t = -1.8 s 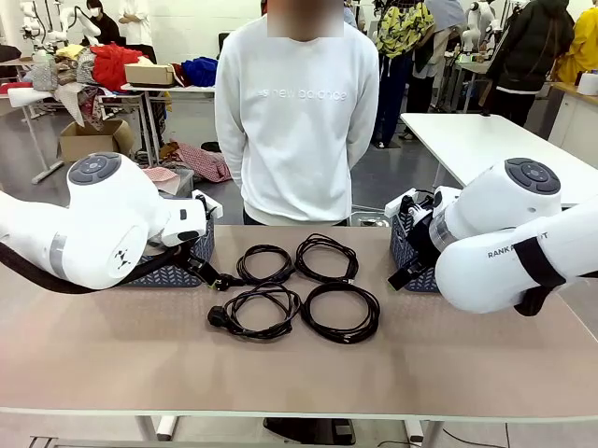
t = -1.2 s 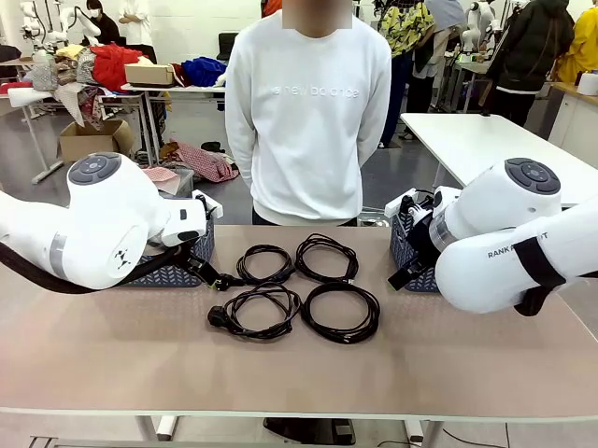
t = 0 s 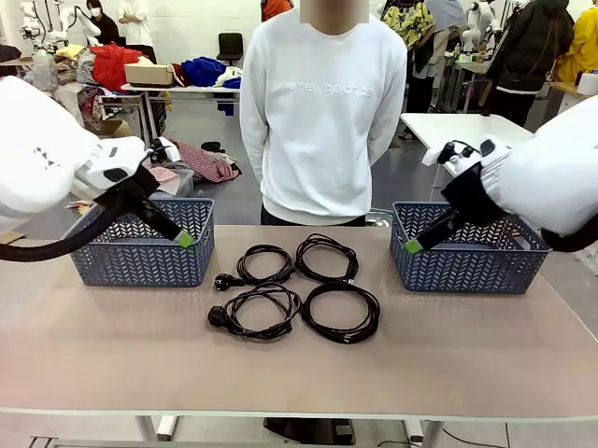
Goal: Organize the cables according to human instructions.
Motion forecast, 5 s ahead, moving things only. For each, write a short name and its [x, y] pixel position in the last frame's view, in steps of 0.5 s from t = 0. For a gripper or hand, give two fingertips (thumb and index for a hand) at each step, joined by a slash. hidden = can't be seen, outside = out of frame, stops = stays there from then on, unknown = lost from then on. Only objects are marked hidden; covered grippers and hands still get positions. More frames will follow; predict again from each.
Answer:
hand on the left: outside outside outside outside [260, 215]/[258, 221] [257, 225]/[253, 233] [190, 190]/[180, 207] [172, 200]/[161, 222] [171, 202]/[160, 225] [166, 200]/[155, 223] [160, 198]/[149, 220]
robot's left gripper: [188, 243]/[171, 225] [179, 227]/[165, 214] [173, 219]/[160, 208] [171, 221]/[157, 210] [171, 222]/[157, 211] [171, 222]/[157, 211] [171, 222]/[157, 211] [171, 222]/[157, 211] [171, 222]/[157, 211] [181, 227]/[168, 213] [219, 257]/[215, 234]
robot's right gripper: [431, 231]/[409, 248] [443, 221]/[427, 235] [454, 217]/[440, 227] stops

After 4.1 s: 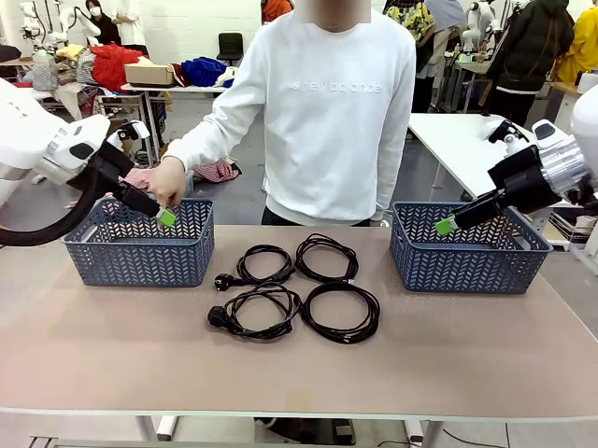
hand on the left: [171, 202]/[160, 225] [165, 200]/[154, 222] [160, 198]/[150, 221] [163, 199]/[154, 223] [165, 199]/[157, 223] [164, 196]/[156, 219] [163, 193]/[154, 215] [166, 192]/[158, 213] [171, 190]/[162, 211] [173, 190]/[164, 211] [177, 188]/[168, 209]
robot's left gripper: [171, 222]/[157, 211] [188, 231]/[176, 215] [225, 267]/[223, 242] [234, 300]/[240, 271] [235, 299]/[240, 270] [234, 305]/[241, 275] [241, 333]/[252, 301] [242, 344]/[251, 311] [243, 353]/[253, 320] [246, 352]/[255, 325] [248, 349]/[255, 330]

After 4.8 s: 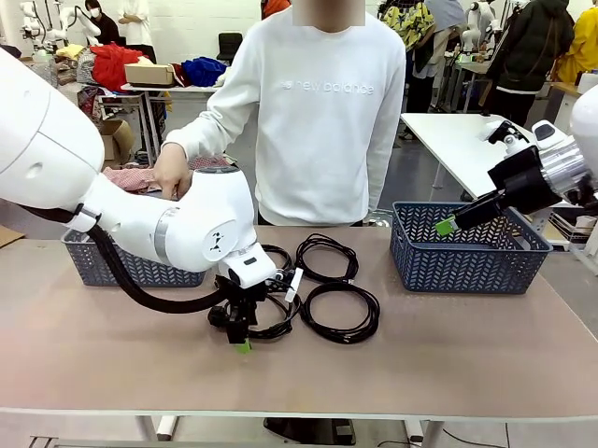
coiled black power cord with plug: [257, 312] [256, 312] [255, 312] [252, 305] [248, 261] [223, 220] [202, 205] [194, 205] [186, 206] [169, 208] [154, 209]
hand on the left: [176, 189]/[167, 209] [178, 187]/[170, 208] [180, 186]/[172, 207] [181, 183]/[172, 203] [232, 207]/[226, 221] [255, 222]/[250, 232] [257, 226]/[252, 236] stops
robot's left gripper: [246, 350]/[255, 327] [250, 348]/[255, 335] [253, 339]/[253, 339] [250, 334]/[252, 328] [252, 289]/[254, 284] [223, 238]/[225, 233] [202, 225]/[203, 220] [204, 227]/[204, 223] [196, 227]/[197, 222] [161, 223]/[162, 219] [158, 227]/[159, 223]

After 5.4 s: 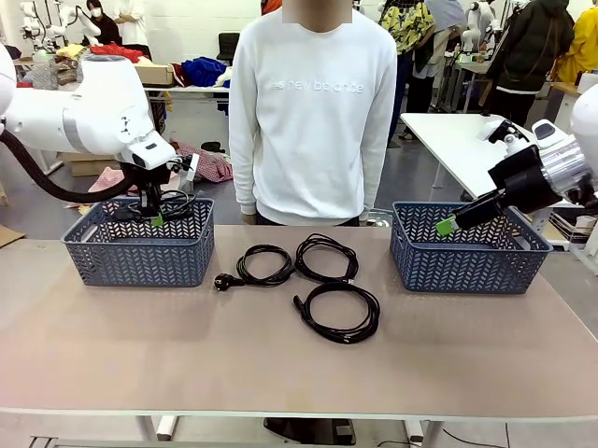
coiled black power cord with plug: [154, 207] [154, 248] [154, 256] stops
hand on the right: [360, 227]/[363, 236] [360, 227]/[363, 236] [360, 228]/[363, 237] [361, 228]/[364, 237] [362, 228]/[364, 237] [362, 228]/[364, 237] [362, 228]/[364, 237] [362, 228]/[364, 237] [369, 215]/[372, 225] [382, 194]/[385, 204] [421, 185]/[434, 199]
robot's left gripper: [159, 225]/[161, 219] [158, 227]/[162, 211] [156, 225]/[163, 204] [156, 225]/[164, 204] [159, 225]/[166, 205] [182, 223]/[185, 203] [204, 244]/[203, 222] [218, 275]/[217, 249] stops

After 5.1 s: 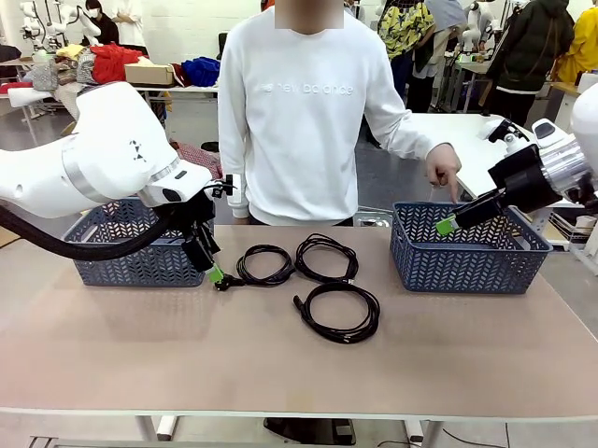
robot's right gripper: [455, 218]/[439, 228] [455, 218]/[439, 228] [454, 218]/[438, 229] [416, 235]/[395, 250] [386, 252]/[362, 273] [381, 263]/[357, 284] [380, 263]/[357, 284] [375, 270]/[352, 291] [344, 283]/[319, 302] [329, 301]/[304, 321] [328, 308]/[303, 329]

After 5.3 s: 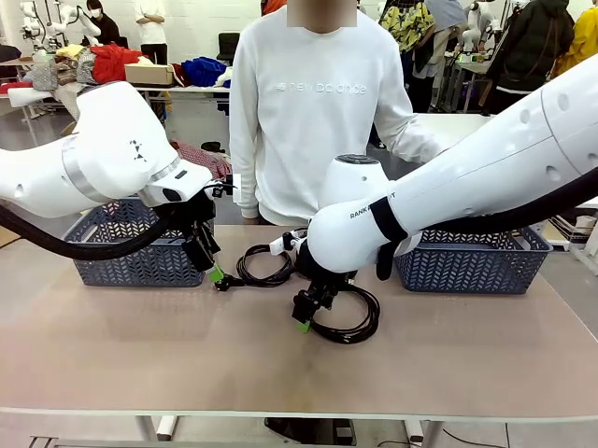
coiled black cable: [339, 313] [339, 313] [339, 313] [339, 312] [339, 312] [338, 312] [347, 301] [361, 266] [399, 229] [415, 218] [426, 214]
robot's right gripper: [327, 310]/[302, 331] [331, 311]/[306, 334] [330, 312]/[306, 336] [327, 320]/[311, 335] [319, 328]/[318, 329] [321, 329]/[318, 332] [334, 325]/[330, 328] [355, 288]/[353, 292] [403, 249]/[403, 253] [439, 228]/[439, 231] [438, 228]/[438, 231]

